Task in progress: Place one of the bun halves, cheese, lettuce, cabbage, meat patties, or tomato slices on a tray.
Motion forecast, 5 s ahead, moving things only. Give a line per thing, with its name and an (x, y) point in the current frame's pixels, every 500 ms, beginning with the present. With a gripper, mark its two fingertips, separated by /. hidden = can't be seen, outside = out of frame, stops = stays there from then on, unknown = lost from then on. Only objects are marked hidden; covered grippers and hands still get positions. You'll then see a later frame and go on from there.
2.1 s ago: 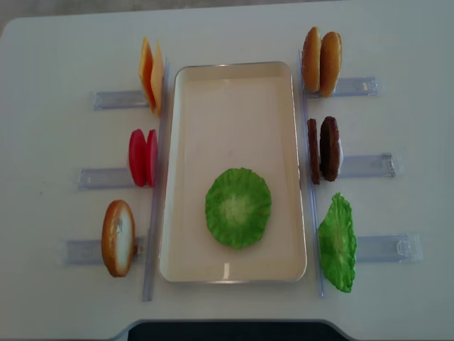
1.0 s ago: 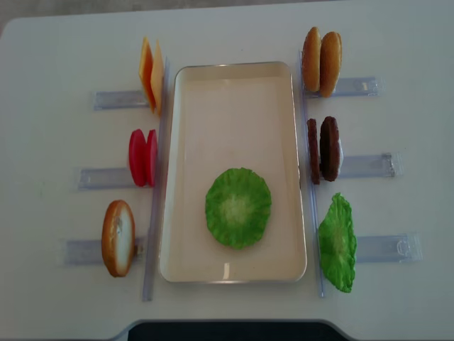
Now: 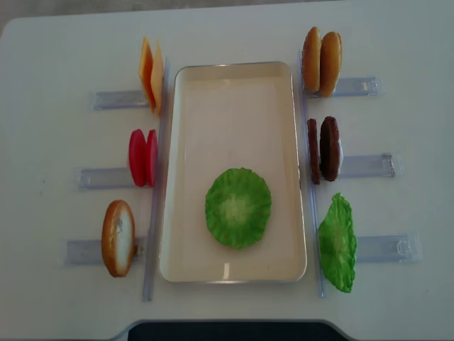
black robot gripper: outside (38, 142)/(14, 157) (81, 102)/(57, 107) (101, 101)/(77, 107) (127, 115)/(103, 119) (152, 129)/(128, 132) (159, 142)/(135, 145) (160, 144)/(136, 146) (161, 141)/(137, 143) (163, 150)/(141, 152) (161, 153)/(142, 155)

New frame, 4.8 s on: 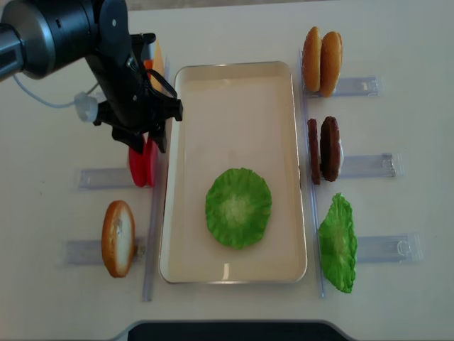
red tomato slice: (151, 158) (150, 157) (147, 151) (140, 147) (128, 148) (120, 189) (142, 185) (207, 174) (237, 171) (243, 174) (241, 184)
black robot gripper: (164, 152)/(141, 154) (154, 156)/(144, 156) (147, 149)/(139, 150) (138, 146)/(132, 147) (126, 148)/(120, 148) (117, 189)/(111, 190) (139, 186)/(133, 188) (201, 173)/(195, 177) (230, 169)/(225, 174) (236, 171)/(231, 176) (233, 183)/(228, 186)

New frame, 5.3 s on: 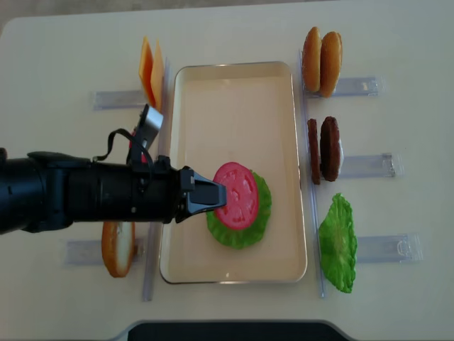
red tomato slice: (235, 196) (236, 203) (238, 204) (240, 209) (240, 206) (239, 205) (237, 205) (236, 206) stops
black robot gripper: (226, 195)/(221, 199) (227, 202)/(223, 205) (230, 201)/(225, 205) (232, 205)/(227, 209) (232, 203)/(228, 206) (235, 193)/(224, 203) (234, 186)/(220, 203) (227, 181)/(212, 199) (217, 175)/(200, 193) (165, 171)/(141, 178) (111, 168)/(82, 166)

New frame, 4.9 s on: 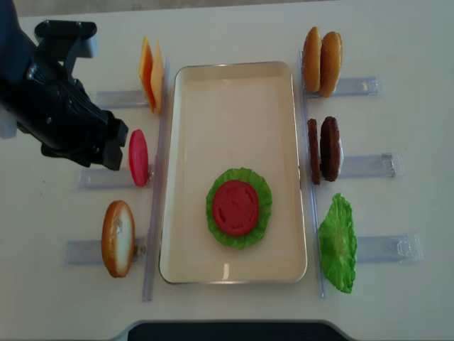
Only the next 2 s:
black robot gripper: (118, 167)/(89, 165) (75, 171)/(44, 172) (31, 175)/(0, 180) (35, 210)/(4, 234) (38, 274)/(30, 313)

